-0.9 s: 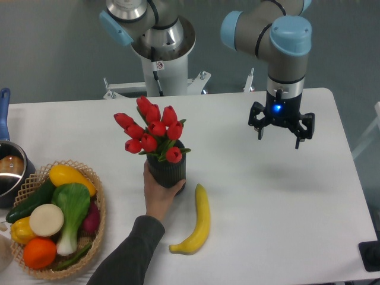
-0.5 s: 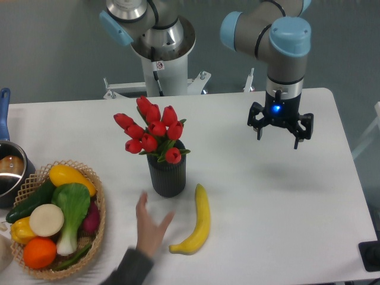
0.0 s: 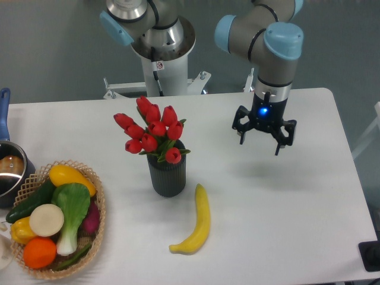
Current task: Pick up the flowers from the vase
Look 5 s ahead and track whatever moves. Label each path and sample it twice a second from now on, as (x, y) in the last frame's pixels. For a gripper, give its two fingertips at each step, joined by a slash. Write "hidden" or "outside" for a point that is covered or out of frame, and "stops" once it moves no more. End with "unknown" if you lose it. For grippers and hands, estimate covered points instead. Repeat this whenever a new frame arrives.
bouquet of red tulips: (154, 135) (154, 135) (154, 136) (152, 139) (151, 143) (152, 143) (154, 137) (162, 122) (184, 99) (235, 101) (290, 133)
gripper: (276, 151)/(243, 142) (249, 153)/(217, 141) (221, 148)/(190, 133) (195, 152)/(165, 133) (173, 155)/(157, 143) (168, 148)/(168, 148) (168, 142)/(168, 142) (174, 129)/(174, 129) (180, 104)/(180, 104) (237, 97)/(237, 97) (290, 135)/(290, 135)

